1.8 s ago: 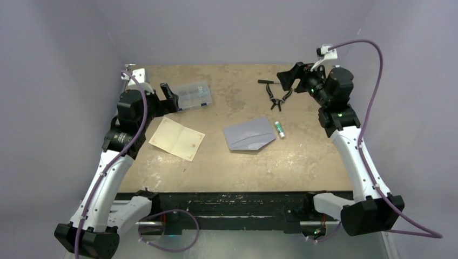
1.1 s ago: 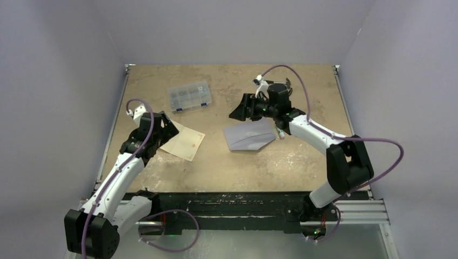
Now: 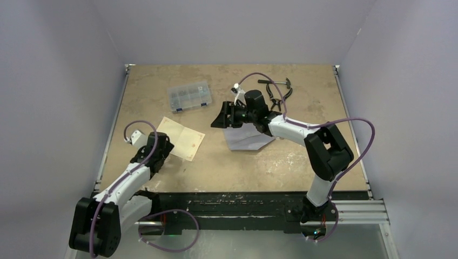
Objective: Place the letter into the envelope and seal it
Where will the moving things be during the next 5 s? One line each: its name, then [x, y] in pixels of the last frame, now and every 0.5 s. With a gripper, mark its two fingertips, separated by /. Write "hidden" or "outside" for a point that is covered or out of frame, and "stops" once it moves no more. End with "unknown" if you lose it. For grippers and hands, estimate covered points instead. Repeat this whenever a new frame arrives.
cream paper letter: [177, 139] [179, 138] [179, 122] [194, 114] [203, 109] [202, 107] [205, 104] [213, 98] [213, 102] [212, 103] [208, 105]
robot's left gripper: [156, 158]/[167, 145] [158, 147]/[163, 139] [166, 121]/[167, 120] [191, 100]/[191, 100] [195, 93]/[195, 94] [192, 88]/[192, 89] [192, 84]/[196, 92] [192, 94]/[198, 100] [192, 97]/[199, 104] [197, 103]/[199, 106] [198, 107]/[199, 108]
robot's right gripper: [211, 125]/[221, 125] [208, 124]/[218, 123] [209, 122]/[220, 120] [208, 102]/[221, 96] [228, 88]/[239, 80] [228, 99]/[227, 90] [227, 87]/[227, 87] [230, 84]/[230, 84] [231, 87]/[231, 87] stops

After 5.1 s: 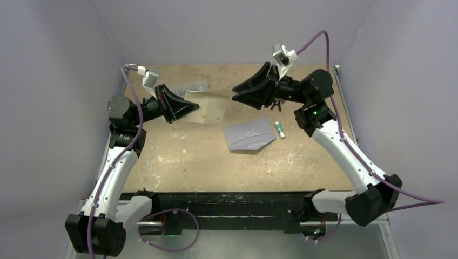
cream paper letter: [207, 106] [204, 100] [211, 102] [211, 101] [215, 100] [230, 78] [225, 82] [218, 91] stops
robot's left gripper: [198, 104]/[198, 105] [198, 96]/[199, 96] [206, 98]/[206, 99] [204, 96]/[203, 97] [206, 94]/[205, 94] [179, 86]/[187, 85] [198, 88]/[207, 90] [207, 90]/[209, 92] [210, 95]/[212, 97] [212, 99]/[212, 99] [212, 100]/[213, 100]
robot's right gripper: [233, 96]/[233, 89] [231, 97]/[237, 82] [233, 100]/[234, 92] [234, 103]/[225, 95] [230, 95]/[230, 95] [239, 69]/[239, 69] [231, 81]/[231, 81] [219, 87]/[219, 87] [218, 89]/[218, 89] [214, 90]/[214, 90] [218, 93]/[222, 89]

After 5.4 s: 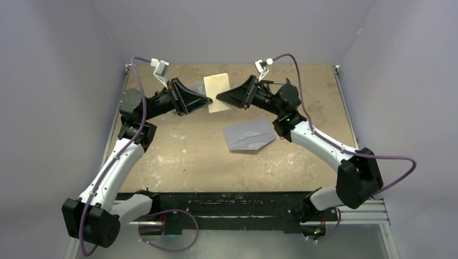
cream paper letter: [218, 92] [218, 92] [238, 113] [260, 136] [267, 140] [264, 132] [263, 104] [255, 125] [251, 129] stops
grey envelope: [249, 134] [249, 134] [249, 134] [249, 135] [246, 134] [240, 131] [241, 133] [240, 133] [240, 134] [243, 134] [244, 134]
robot's left gripper: [211, 98]/[212, 99] [211, 98]/[211, 98] [199, 95]/[212, 96] [226, 113]/[239, 114] [228, 121]/[241, 121] [215, 134]/[227, 135] [205, 128]/[218, 128] [209, 134]/[222, 134] [219, 130]/[228, 130] [226, 131]/[233, 130] [227, 131]/[234, 130]
robot's right gripper: [217, 95]/[219, 95] [220, 94]/[220, 94] [232, 102]/[232, 102] [260, 141]/[260, 141] [270, 148]/[270, 148] [264, 133]/[264, 133] [262, 107]/[262, 107] [254, 126]/[254, 126] [253, 130]/[253, 130] [251, 130]/[251, 130] [246, 133]/[246, 133]

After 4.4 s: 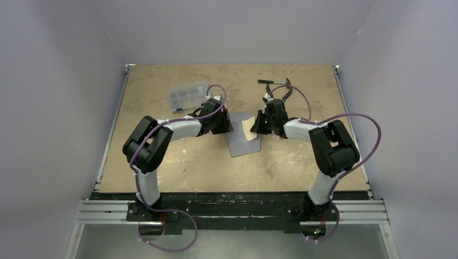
green and white glue stick: hidden hidden hidden hidden hidden hidden hidden [280, 129] [279, 126] [273, 109] [246, 111]
robot's left gripper: [226, 131]/[233, 130] [227, 131]/[234, 130] [226, 131]/[233, 130] [225, 131]/[233, 130] [229, 132]/[232, 132] [231, 132]/[235, 131] [224, 130]/[234, 128] [207, 126]/[219, 124] [205, 125]/[217, 123] [212, 121]/[223, 120] [226, 111]/[235, 107]
robot's right gripper: [251, 130]/[251, 130] [247, 133]/[247, 133] [243, 129]/[254, 130] [248, 130]/[257, 131] [247, 129]/[252, 130] [243, 131]/[249, 131] [245, 125]/[253, 126] [266, 121]/[282, 124] [275, 131]/[286, 133] [278, 124]/[280, 125] [248, 111]/[249, 110]

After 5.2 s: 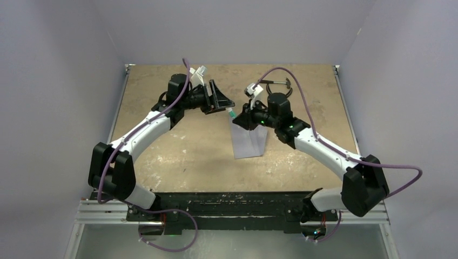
green and white glue stick: [233, 114] [229, 119] [226, 117] [230, 100] [230, 95] [229, 95] [227, 97] [209, 93] [203, 104] [202, 110] [211, 115]
white glue cap: hidden hidden hidden [237, 99] [237, 96] [236, 96] hidden hidden hidden hidden [275, 127]
robot's left gripper: [226, 108]/[234, 104] [228, 119]/[231, 117] [229, 119]/[231, 117] [228, 96]/[229, 96] [228, 92]/[228, 93] [228, 93]/[228, 94] [226, 94]/[226, 95] [209, 92]/[209, 92] [203, 102]/[205, 101] [202, 111]/[205, 110] [204, 112]/[207, 112]
robot's right gripper: [235, 119]/[236, 117] [228, 121]/[229, 119] [227, 124]/[238, 110] [242, 98]/[247, 102] [242, 94]/[238, 101] [236, 94]/[234, 96] [234, 95]/[234, 95] [246, 101]/[247, 102] [269, 120]/[271, 120] [274, 127]/[278, 127] [270, 115]/[282, 116]

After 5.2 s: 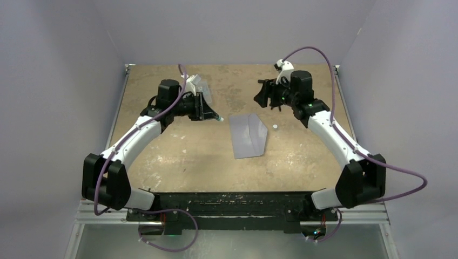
green and white glue stick: [215, 117] [217, 118] [220, 118] [220, 113] [219, 106] [221, 113] [222, 122] [220, 117] [218, 113] stops
robot's left gripper: [215, 115]/[217, 115] [222, 117]/[224, 117] [225, 120]/[226, 120] [223, 108]/[225, 109] [222, 98]/[224, 100] [226, 107]/[227, 111] [228, 120]/[228, 124] [227, 113]/[228, 118] [222, 106]/[224, 110] [221, 105]/[226, 110] [224, 111]/[228, 115]
robot's right gripper: [254, 99]/[266, 95] [227, 130]/[232, 115] [222, 125]/[223, 121] [220, 114]/[221, 113] [215, 109]/[218, 106] [224, 105]/[230, 95] [217, 114]/[222, 105] [218, 111]/[222, 105] [216, 101]/[216, 101] [218, 102]/[219, 102] [219, 102]/[220, 102]

